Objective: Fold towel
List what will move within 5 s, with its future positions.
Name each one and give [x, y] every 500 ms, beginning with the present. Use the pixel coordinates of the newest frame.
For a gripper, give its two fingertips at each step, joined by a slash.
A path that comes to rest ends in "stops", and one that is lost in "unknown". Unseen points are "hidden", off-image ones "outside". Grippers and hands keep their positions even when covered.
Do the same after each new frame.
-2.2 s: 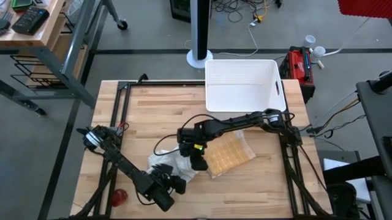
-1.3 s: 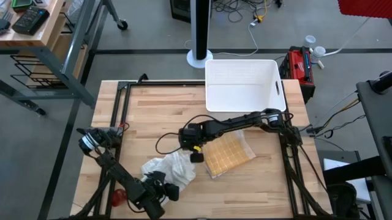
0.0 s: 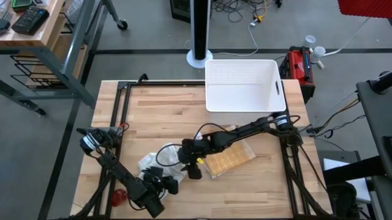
white plaid towel: [164, 169] [166, 169] [167, 169] [167, 169] [167, 169] [167, 169] [168, 169] [173, 173] [177, 181] [179, 182] [180, 182]
robot's left gripper: [171, 176]/[172, 177] [171, 176]/[172, 177] [173, 180]/[174, 181] [169, 181]/[171, 182] [175, 182]/[177, 183] [178, 180]/[179, 180] [177, 183]/[178, 183] [176, 188]/[177, 189] [179, 198]/[180, 199] [155, 188]/[156, 189] [148, 184]/[151, 187]
robot's right gripper: [181, 170]/[179, 162] [182, 168]/[182, 164] [189, 157]/[189, 157] [196, 162]/[196, 160] [192, 167]/[191, 161] [190, 164]/[190, 158] [194, 160]/[194, 160] [207, 168]/[206, 165] [196, 167]/[194, 162] [193, 159]/[192, 153] [192, 163]/[191, 156]

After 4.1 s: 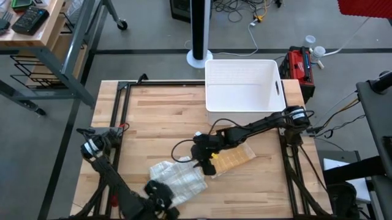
white plaid towel: [178, 182] [179, 182] [181, 182] [182, 182] [181, 182] [181, 174] [179, 159] [180, 154] stops
robot's left gripper: [172, 194]/[173, 195] [154, 188]/[155, 189] [149, 183]/[153, 187] [156, 180]/[160, 184] [159, 187]/[159, 187] [157, 174]/[157, 174] [155, 150]/[156, 150] [159, 145]/[160, 145] [156, 145]/[162, 149] [171, 145]/[176, 150] [179, 150]/[182, 153]
robot's right gripper: [193, 165]/[191, 159] [194, 160]/[193, 154] [193, 165]/[192, 157] [190, 166]/[190, 160] [193, 165]/[193, 165] [196, 157]/[196, 157] [194, 142]/[194, 142] [195, 142]/[195, 141] [198, 142]/[199, 137] [193, 149]/[193, 144] [197, 154]/[197, 151]

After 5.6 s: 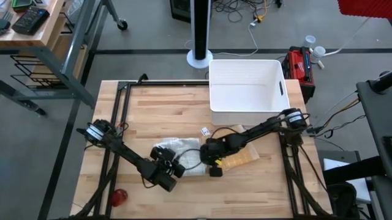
white plaid towel: [180, 158] [179, 158] [179, 160] [179, 161] [179, 162] [179, 162] [179, 162] [181, 162] [180, 163] [178, 164] [176, 164]
robot's left gripper: [172, 154]/[175, 157] [171, 155]/[174, 158] [172, 159]/[176, 161] [159, 160]/[163, 163] [148, 154]/[153, 156] [149, 151]/[152, 154] [149, 150]/[153, 154] [153, 155]/[157, 158] [159, 160]/[161, 163] [156, 161]/[157, 162] [153, 156]/[153, 157]
robot's right gripper: [206, 163]/[206, 163] [199, 169]/[199, 169] [207, 170]/[207, 170] [204, 166]/[204, 166] [198, 153]/[198, 153] [194, 140]/[193, 139] [194, 131]/[193, 124] [196, 133]/[195, 125] [195, 139]/[194, 135] [195, 143]/[194, 141] [193, 143]/[193, 143]

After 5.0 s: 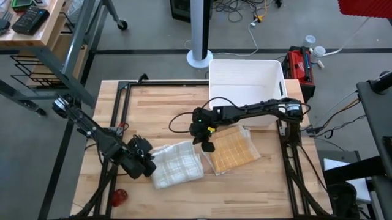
white plaid towel: [176, 164] [173, 161] [174, 162] [177, 164] [180, 166] [181, 168] [182, 168] [184, 165] [186, 160] [185, 154] [180, 137]
robot's left gripper: [153, 156]/[153, 157] [150, 147]/[152, 150] [154, 145]/[158, 148] [159, 146]/[161, 149] [164, 149]/[166, 153] [166, 149]/[168, 153] [171, 151]/[172, 154] [171, 149]/[171, 150] [174, 146]/[174, 146] [172, 138]/[172, 138] [174, 127]/[174, 127]
robot's right gripper: [193, 143]/[193, 143] [192, 143]/[191, 139] [192, 144]/[190, 137] [192, 144]/[190, 137] [191, 144]/[189, 137] [193, 154]/[190, 148] [191, 158]/[190, 158] [190, 147]/[190, 147] [191, 139]/[191, 139] [198, 142]/[198, 140] [204, 142]/[204, 140]

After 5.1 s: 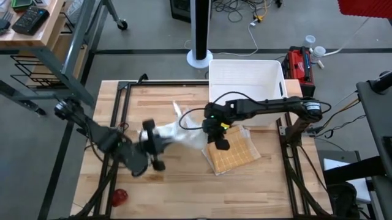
white plaid towel: [178, 133] [180, 164] [180, 164] [180, 164] [179, 165] [179, 170] [186, 173] stops
robot's left gripper: [175, 136]/[175, 136] [181, 167]/[182, 173] [182, 172]/[183, 177] [185, 169]/[185, 174] [187, 149]/[189, 153] [182, 143]/[185, 146] [189, 152]/[191, 157] [200, 146]/[202, 152] [202, 140]/[203, 146] [204, 133]/[205, 141] [202, 140]/[202, 142]
robot's right gripper: [207, 142]/[207, 141] [210, 144]/[209, 141] [198, 162]/[197, 159] [193, 165]/[190, 160] [182, 166]/[181, 164] [191, 171]/[191, 171] [220, 164]/[220, 164] [227, 170]/[227, 170] stops

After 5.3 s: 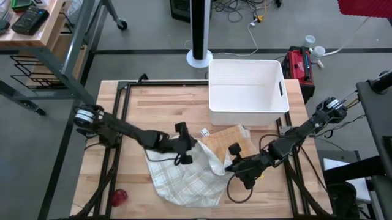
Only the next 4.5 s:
white plaid towel: [187, 173] [195, 155] [204, 143] [210, 156] [208, 178] [214, 195] [212, 191] [213, 183] [212, 183] [212, 191]
robot's left gripper: [197, 140]/[197, 140] [177, 145]/[177, 145] [148, 112]/[148, 112] [159, 121]/[159, 121] [179, 151]/[179, 151] [187, 151]/[189, 154] [202, 162]/[204, 171] [199, 160]/[201, 169] [193, 163]/[195, 171] [193, 175]/[194, 182]
robot's right gripper: [225, 169]/[225, 169] [231, 152]/[231, 152] [251, 102]/[251, 102] [242, 132]/[242, 132] [241, 201]/[241, 201] [236, 174]/[236, 174] [225, 187]/[225, 187] [202, 136]/[202, 136] [199, 149]/[199, 149] [219, 188]/[219, 188]

